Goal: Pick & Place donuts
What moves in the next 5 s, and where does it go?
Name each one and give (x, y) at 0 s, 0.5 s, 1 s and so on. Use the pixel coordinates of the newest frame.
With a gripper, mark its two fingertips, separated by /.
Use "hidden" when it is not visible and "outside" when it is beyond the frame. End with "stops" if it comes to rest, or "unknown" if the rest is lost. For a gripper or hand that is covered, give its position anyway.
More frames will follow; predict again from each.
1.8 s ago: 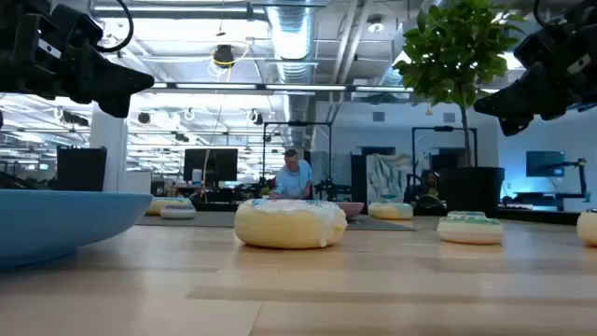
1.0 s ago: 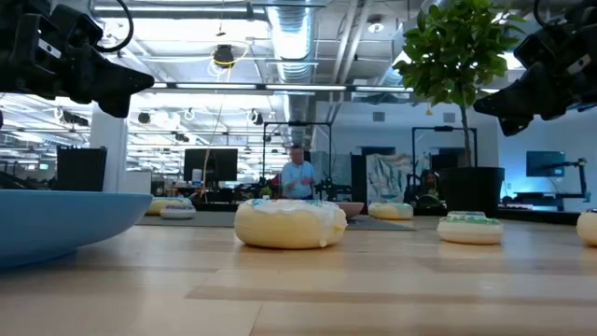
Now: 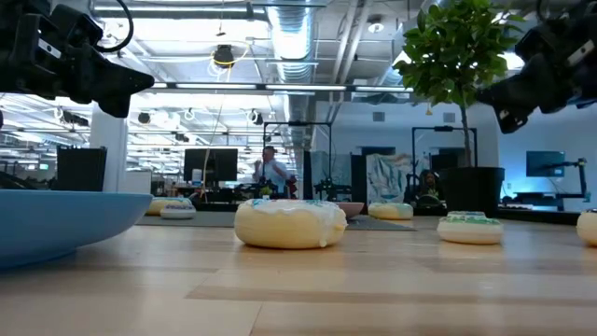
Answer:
dark-frosted donut: (591, 228) (591, 228) (591, 228) (591, 228) (591, 228) (591, 228) (591, 228) (591, 228) (590, 228) (590, 228) (585, 215)
robot's right gripper: (474, 96)/(474, 96) (469, 56)/(469, 56) (481, 54)/(481, 54) (527, 73)/(527, 73) (554, 94)/(550, 99) outside outside outside outside outside outside

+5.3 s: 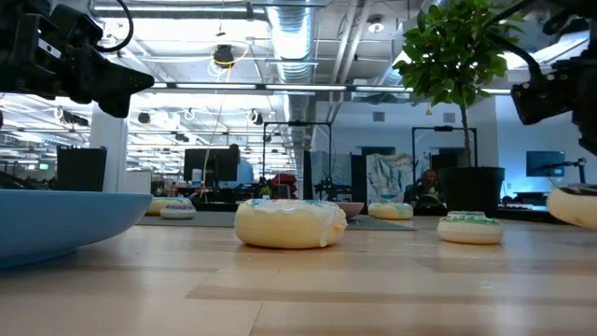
dark-frosted donut: (581, 206) (462, 118) (315, 89) (300, 173) (302, 190) (301, 202) stops
robot's left gripper: (151, 81)/(151, 81) (151, 82)/(151, 82) (151, 81)/(151, 81) (151, 81)/(151, 81) (151, 81)/(151, 81) (151, 81)/(151, 81) (151, 81)/(151, 81) (151, 81)/(151, 81) (151, 81)/(151, 81) (151, 81)/(151, 81) (150, 64)/(150, 64)
robot's right gripper: outside (455, 121)/(464, 130) (317, 96)/(327, 103) (301, 181)/(312, 184) (306, 187)/(318, 190) (302, 186)/(322, 190) (302, 160)/(320, 166) (312, 88)/(314, 90) (339, 64)/(339, 64) (347, 26)/(347, 26) (377, 57)/(377, 57)

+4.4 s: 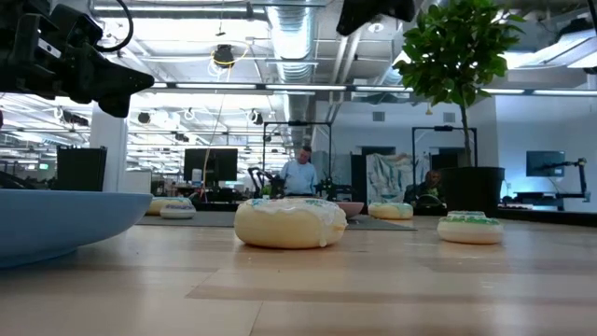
robot's left gripper: (152, 82)/(152, 82) (149, 60)/(149, 60) (181, 82)/(181, 82) (238, 98)/(238, 98) (239, 132)/(244, 129) (181, 154)/(199, 154) (134, 152)/(158, 158) (100, 207)/(128, 212) (93, 217)/(119, 226) (93, 221)/(115, 228) (94, 222)/(112, 227)
robot's right gripper: (344, 34)/(344, 34) (369, 33)/(369, 33) (417, 106)/(417, 107) (487, 143)/(487, 143) (489, 150)/(489, 150) stops

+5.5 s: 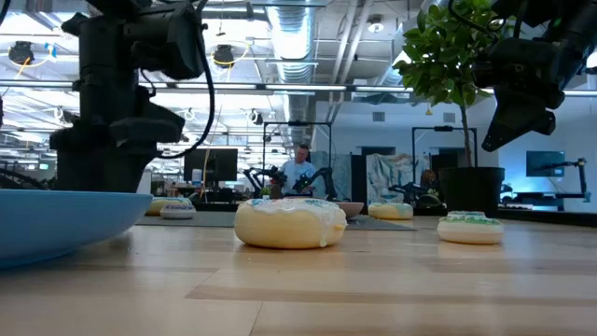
robot's left gripper: (100, 210)/(119, 214) (85, 150)/(124, 138) outside outside outside outside (115, 94)/(140, 90) (205, 100)/(205, 99) (161, 92)/(161, 92) (131, 86)/(131, 86) (123, 96)/(123, 96)
robot's right gripper: (486, 152)/(486, 152) (486, 152)/(486, 152) (486, 152)/(486, 152) (487, 152)/(487, 152) (487, 152)/(487, 152) (487, 152)/(487, 152) (470, 140)/(470, 140) (470, 138)/(470, 138) (426, 128)/(426, 128) (373, 142)/(379, 146) (375, 176)/(398, 180)

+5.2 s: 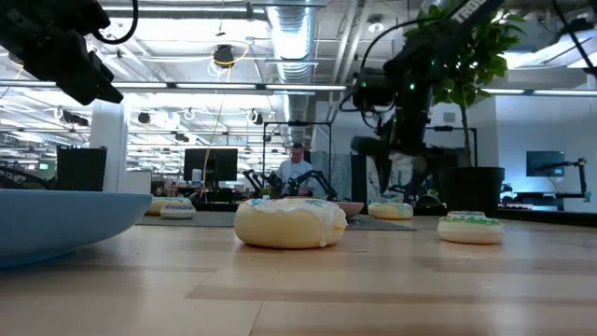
large donut with green drizzle: (391, 211) (390, 211) (390, 211) (391, 211) (392, 211) (390, 211) (389, 211) (382, 204) (364, 184) (345, 170) (332, 179)
robot's right gripper: (383, 194)/(409, 197) (388, 209)/(411, 210) (389, 202)/(410, 203) (395, 211)/(415, 211) (393, 211)/(411, 212) (391, 212)/(409, 212) (389, 219)/(406, 219) (389, 218)/(401, 218) (365, 173)/(377, 175) (333, 173)/(344, 176) (334, 183)/(347, 185)

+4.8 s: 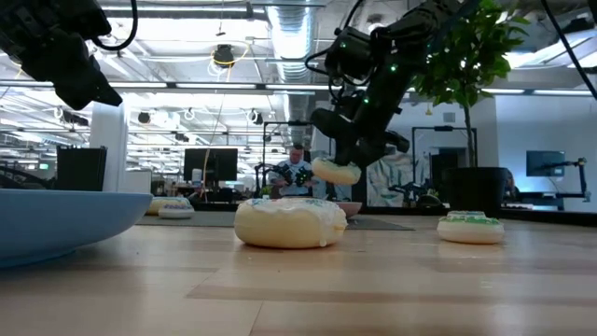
large donut with green drizzle: (336, 171) (326, 190) stops
robot's left gripper: (121, 100)/(121, 100) (121, 100)/(121, 100) (121, 101)/(121, 101) (124, 98)/(124, 98) (151, 88)/(151, 85) (176, 129)/(190, 110) (184, 178)/(221, 165) (159, 201)/(203, 198) (160, 208)/(204, 207) (162, 212)/(205, 212) (162, 212)/(200, 212)
robot's right gripper: (335, 174)/(347, 176) (327, 195)/(343, 197) (330, 193)/(349, 196) (334, 153)/(352, 158) (417, 132)/(418, 133) (513, 171)/(514, 172) (525, 172)/(525, 172) stops

